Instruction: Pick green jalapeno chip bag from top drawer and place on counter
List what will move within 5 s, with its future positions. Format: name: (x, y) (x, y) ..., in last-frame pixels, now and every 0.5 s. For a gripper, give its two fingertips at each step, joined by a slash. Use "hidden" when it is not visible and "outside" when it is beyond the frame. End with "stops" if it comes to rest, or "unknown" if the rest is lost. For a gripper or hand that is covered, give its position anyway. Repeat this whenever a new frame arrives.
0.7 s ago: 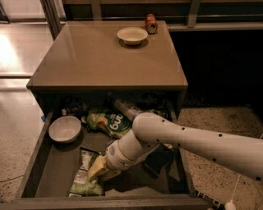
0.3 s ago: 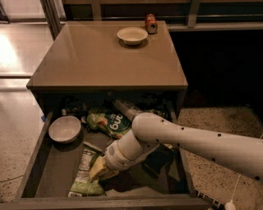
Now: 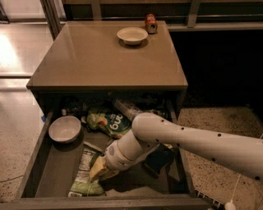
green jalapeno chip bag: (89, 171) (94, 168) (98, 162) (101, 154) (103, 147) (106, 137) (112, 115) (115, 99) (112, 91) (107, 82) (104, 74)
robot gripper: (90, 180)/(94, 181) (95, 172)/(99, 174) (99, 164)/(102, 166) (101, 156)/(105, 158) (103, 149)/(107, 151) (106, 140)/(110, 142) (110, 120)/(114, 122) (113, 104)/(118, 106) (110, 95)/(114, 97) (105, 83)/(109, 85) (102, 73)/(106, 75)

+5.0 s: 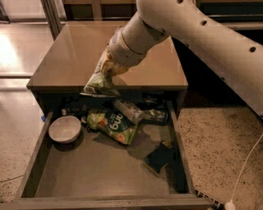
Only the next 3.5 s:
green jalapeno chip bag: (104, 74) (100, 71) (99, 66) (98, 62) stops
robot gripper: (102, 73)/(106, 75) (100, 68)/(104, 70) (98, 62)/(102, 65) (97, 56)/(101, 58) (97, 53)/(101, 56) (97, 53)/(101, 56) (86, 46)/(112, 60) (76, 38)/(124, 64)

